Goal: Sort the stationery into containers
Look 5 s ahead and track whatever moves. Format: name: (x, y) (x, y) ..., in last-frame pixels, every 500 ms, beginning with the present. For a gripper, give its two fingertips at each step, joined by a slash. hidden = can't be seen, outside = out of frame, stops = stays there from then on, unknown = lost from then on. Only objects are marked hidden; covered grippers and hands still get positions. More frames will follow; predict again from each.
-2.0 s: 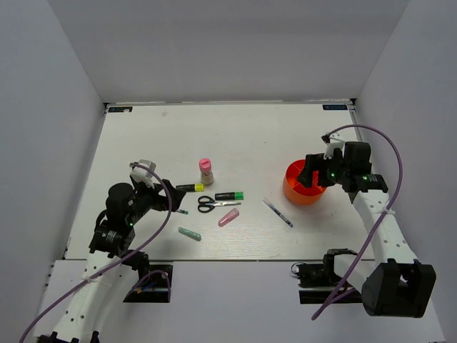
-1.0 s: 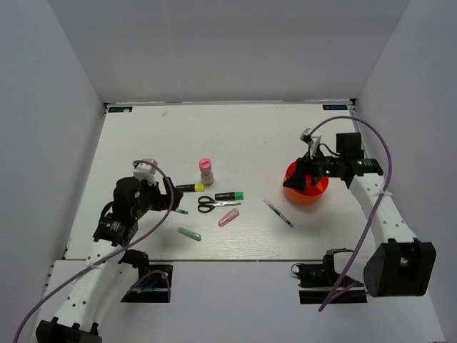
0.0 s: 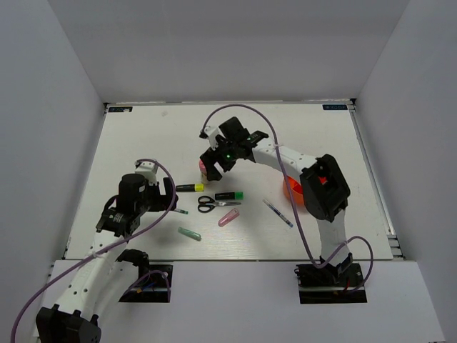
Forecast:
pink-capped glue bottle: (206, 171) (206, 171) (206, 171) (209, 167) (221, 152) hidden hidden (309, 170) (308, 172) (307, 176) (307, 179)
robot's left gripper: (155, 196)/(177, 197) (155, 197)/(177, 198) (154, 198)/(177, 199) (154, 197)/(176, 198) (154, 196)/(176, 197) (157, 196)/(178, 198) (158, 196)/(179, 198) (158, 196)/(179, 198) (159, 197)/(180, 199) (174, 194)/(181, 194) (192, 178)/(201, 181)
robot's right gripper: (208, 178)/(219, 165) (199, 173)/(210, 159) (198, 172)/(204, 162) (201, 171)/(206, 164) (229, 150)/(236, 141) (288, 151)/(298, 144) (307, 161)/(319, 156) (305, 162)/(316, 159) (301, 170)/(313, 168) (309, 164)/(310, 164) (295, 173)/(307, 168)

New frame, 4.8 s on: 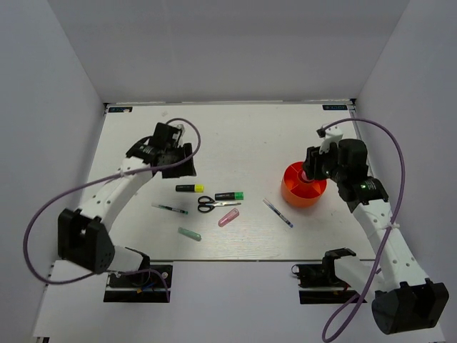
yellow-capped black highlighter: (190, 188) (190, 188) (190, 188) (190, 188) (189, 188) (208, 169) (248, 152) (287, 156) (293, 162) (290, 168) (289, 173)
robot's left gripper: (181, 176)/(195, 174) (190, 189)/(199, 198) (190, 180)/(197, 191) (193, 184)/(199, 194) (193, 186)/(196, 191) (199, 163)/(203, 167) (256, 139)/(262, 141) (289, 153)/(294, 154) (294, 155)/(299, 156) (290, 162)/(295, 163) (288, 164)/(297, 166)
robot's right gripper: (302, 165)/(313, 162) (291, 175)/(304, 168) (291, 176)/(303, 169) (291, 178)/(304, 170) (291, 178)/(304, 170) (301, 173)/(304, 171) (312, 169)/(312, 169) (330, 161)/(330, 161) stops

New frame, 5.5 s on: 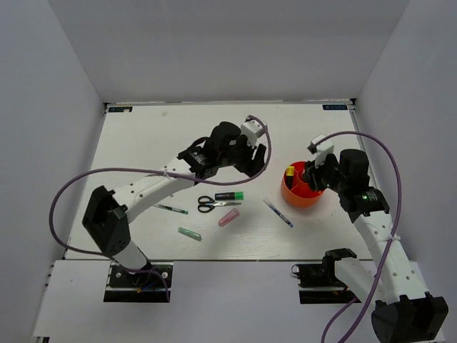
green-capped black highlighter: (229, 196) (230, 198) (229, 198) (228, 196) (226, 194) (224, 191) (233, 178) (265, 159) (280, 163) (290, 166) (288, 170)
robot's left gripper: (252, 157)/(265, 167) (229, 192)/(238, 203) (231, 190)/(240, 202) (231, 188)/(240, 198) (230, 188)/(237, 196) (230, 187)/(234, 192) (234, 162)/(239, 166) (268, 150)/(274, 153) (288, 151)/(293, 154) (289, 157)/(295, 159) (288, 161)/(293, 163)
robot's right gripper: (302, 175)/(309, 170) (289, 195)/(295, 185) (289, 196)/(294, 186) (288, 196)/(294, 186) (288, 196)/(294, 186) (288, 197)/(294, 187) (292, 192)/(294, 189) (327, 166)/(327, 166) (334, 163)/(334, 163) stops

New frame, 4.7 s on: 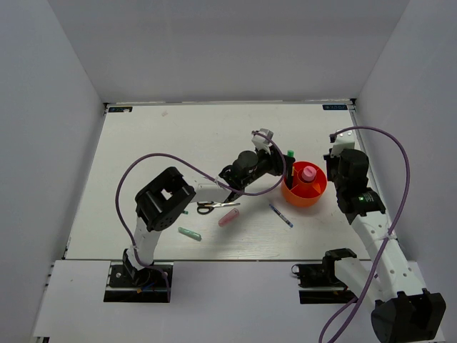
green-capped black highlighter: (289, 166) (288, 172) (289, 178) stops
blue pen: (278, 213) (278, 213) (278, 213) (278, 213) (278, 213) (278, 213) (278, 213) (278, 213) (278, 213) (278, 212) (274, 204)
robot's left gripper: (289, 157)/(295, 159) (288, 164)/(293, 166) (286, 168)/(293, 171) (283, 169)/(295, 174) (274, 165)/(274, 165) (176, 187)/(199, 192) (167, 203)/(187, 202) stops
robot's right gripper: (335, 161)/(335, 161) (335, 162)/(335, 162) (335, 163)/(335, 163) (334, 163)/(334, 163) (317, 170)/(317, 169) (265, 187)/(267, 184) (262, 200)/(264, 197) (264, 202)/(267, 199) (266, 206)/(269, 202) (268, 204)/(268, 204) (262, 195)/(262, 195)

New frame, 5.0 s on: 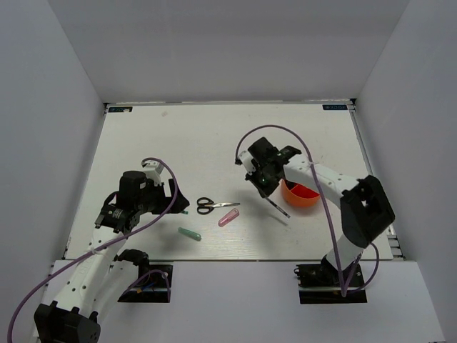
blue pen: (274, 204) (283, 169) (299, 148) (301, 145) (302, 151) (299, 165) (296, 168) (296, 168) hidden hidden hidden
robot's left gripper: (168, 202)/(188, 202) (168, 203)/(188, 203) (168, 204)/(188, 204) (168, 204)/(188, 204) (168, 204)/(188, 204) (171, 203)/(190, 204) (173, 203)/(192, 204) (179, 206)/(179, 206) (148, 208)/(162, 200) (156, 208)/(163, 196) (158, 211)/(162, 200)
robot's right gripper: (262, 195)/(262, 195) (272, 155)/(272, 155) (296, 132)/(296, 132) (296, 126)/(296, 126) (300, 140)/(300, 140) (297, 150)/(304, 147) (302, 148)/(311, 144) (282, 154)/(282, 154) (268, 170)/(269, 168) (270, 173)/(272, 171) (273, 172)/(275, 170)

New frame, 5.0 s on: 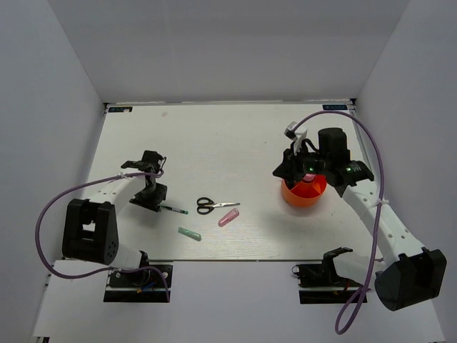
green pen: (170, 209) (171, 209) (171, 209) (173, 206) (187, 181) (246, 153) (287, 123) (298, 138) (302, 145) (300, 154) (299, 164)
robot's left gripper: (158, 210)/(162, 200) (160, 214)/(162, 204) (161, 214)/(163, 206) (165, 211)/(166, 209) (176, 172)/(177, 171) (248, 141)/(251, 141) (289, 115)/(291, 115) (298, 131)/(301, 131) (303, 137)/(305, 137) (302, 147)/(304, 148) (301, 155)/(305, 156)
robot's right gripper: (273, 172)/(275, 170) (275, 172)/(277, 170) (276, 171)/(278, 169) (278, 172)/(281, 168) (280, 172)/(287, 165) (336, 147)/(336, 147) (351, 147)/(351, 147) (354, 147)/(354, 147) stops

